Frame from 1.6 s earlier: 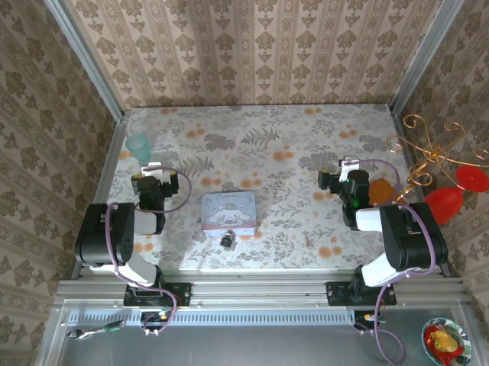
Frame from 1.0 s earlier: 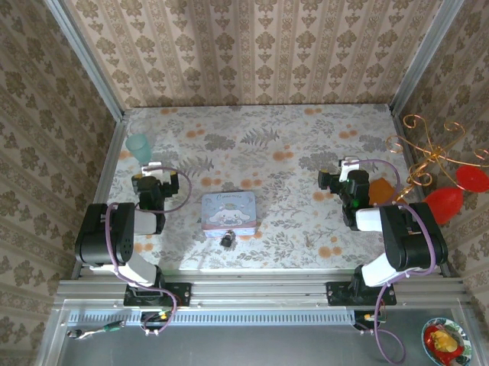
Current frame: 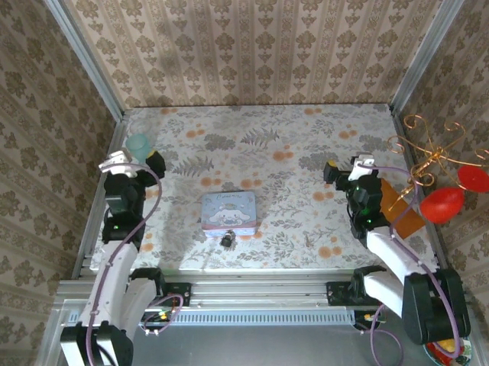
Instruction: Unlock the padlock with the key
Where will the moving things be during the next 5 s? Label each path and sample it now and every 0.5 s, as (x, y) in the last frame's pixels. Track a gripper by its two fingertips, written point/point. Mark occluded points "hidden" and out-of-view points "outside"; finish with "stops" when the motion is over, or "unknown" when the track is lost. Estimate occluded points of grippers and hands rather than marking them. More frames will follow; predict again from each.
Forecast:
small silver key: (308, 241) (308, 241) (308, 241) hidden hidden hidden hidden hidden hidden (275, 210) (260, 214)
red wine glass: (452, 196) (457, 196) stops
robot's left gripper: (125, 163)/(153, 152) (145, 198)/(159, 181) (171, 189)/(192, 181) (186, 192)/(209, 191) (187, 190)/(210, 191) (187, 190)/(210, 190) (186, 190)/(209, 190) (188, 192)/(211, 192) (205, 187)/(223, 192) (242, 205)/(252, 223) (253, 215)/(257, 226)
robot's right gripper: (332, 161)/(361, 162) (329, 169)/(353, 176) (293, 191)/(317, 191) (286, 211)/(307, 211) (302, 235)/(316, 237) (309, 241)/(320, 244) (308, 242)/(313, 244) (305, 239)/(305, 239) (295, 221)/(295, 221) (282, 200)/(282, 200) (268, 205)/(268, 205)

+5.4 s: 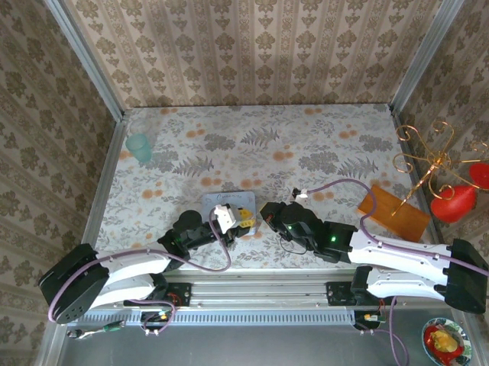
small silver key: (255, 217) (254, 219) (252, 221) (258, 225) (260, 228) (260, 228) (261, 228) (260, 220) (257, 202) (256, 197) (257, 195)
robot's left gripper: (253, 215)/(255, 220) (251, 215)/(252, 216) (251, 213)/(252, 213) (255, 224)/(255, 225) (257, 229)/(257, 229) (258, 229)/(258, 230) (259, 230)/(259, 230) (256, 223)/(258, 228) (227, 181)/(235, 185) (253, 190)/(256, 189) (258, 189)/(258, 188)
robot's right gripper: (262, 208)/(263, 209) (261, 207)/(262, 209) (254, 214)/(269, 204) (268, 221)/(276, 205) (262, 229)/(264, 220) (264, 229)/(267, 222) (264, 228)/(266, 223) (265, 224)/(265, 224) (260, 203)/(261, 203) stops

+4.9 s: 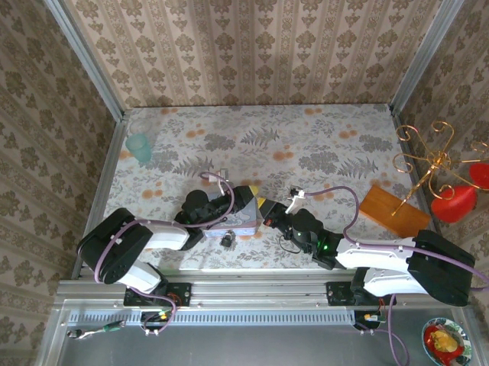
blue cartoon tin box: (229, 213) (229, 213) (229, 213) (229, 213) (229, 213) (229, 213) (229, 213) (229, 213) (229, 213) (229, 213) (235, 205)
small silver key: (257, 196) (260, 189) (256, 189) (256, 190) (255, 191) (257, 195) (258, 198) (259, 202) (262, 204) (264, 207) (267, 209)
robot's left gripper: (257, 190)/(258, 189) (261, 185)/(261, 185) (260, 184)/(260, 184) (259, 180)/(259, 180) (260, 178)/(260, 178) (260, 178)/(260, 177) (231, 170)/(239, 169) (231, 199)/(242, 200) (205, 225)/(219, 228) (218, 239)/(233, 242) (227, 228)/(241, 230)
robot's right gripper: (261, 200)/(262, 200) (263, 193)/(268, 195) (256, 191)/(261, 192) (262, 190)/(268, 191) (257, 193)/(260, 193) (259, 193)/(259, 193) (267, 195)/(268, 195) (258, 208)/(258, 208) (260, 211)/(260, 210) (266, 209)/(266, 209) (272, 214)/(272, 213)

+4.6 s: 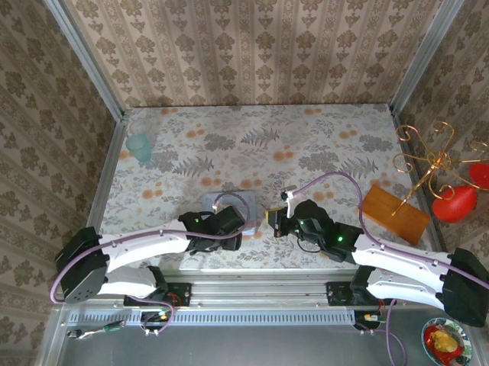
blue cartoon tin box: (229, 213) (236, 203) (242, 193) (249, 182) (249, 182) (249, 181) (251, 180) stops
small silver key: (264, 207) (268, 209) (272, 211) (276, 213) (274, 213) (274, 212) (274, 212) (274, 211) (268, 211) (262, 210) (259, 206)
robot's left gripper: (220, 236)/(235, 238) (231, 224)/(245, 226) (247, 203)/(260, 206) (226, 210)/(238, 213) (236, 213)/(245, 216) (245, 204)/(255, 207) (251, 201)/(255, 201) (254, 198)/(256, 198) stops
robot's right gripper: (268, 212)/(268, 212) (274, 214)/(274, 214) (282, 215)/(283, 215) (279, 219)/(280, 219) (276, 218)/(276, 218) (276, 216)/(276, 216) (276, 216)/(277, 216) (278, 217)/(278, 217) (269, 218)/(270, 218) (266, 216)/(266, 216) (262, 211)/(262, 211)

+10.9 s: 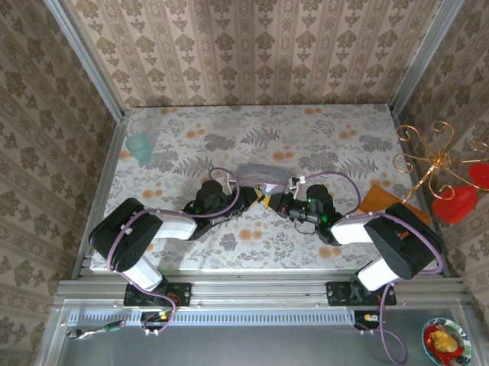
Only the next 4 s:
small black padlock: (260, 195) (260, 197) (261, 200) (262, 200) (262, 199) (259, 201) (254, 205) (254, 208) (254, 211)
small silver key: (263, 200) (263, 201) (264, 204) (265, 205) (265, 206) (264, 207) (263, 207) (260, 211) (257, 215)
robot's left gripper: (261, 196)/(262, 194) (260, 197)/(261, 196) (260, 201)/(261, 199) (262, 202)/(263, 201) (262, 198)/(263, 197) (258, 200)/(259, 199) (252, 207)/(254, 206) (244, 205)/(250, 203) (251, 211)/(256, 210)
robot's right gripper: (265, 200)/(266, 200) (265, 202)/(265, 202) (265, 207)/(265, 207) (267, 208)/(267, 208) (267, 209)/(267, 209) (268, 210)/(268, 210) (266, 209)/(267, 209) (263, 216)/(263, 215) (259, 217)/(259, 217)

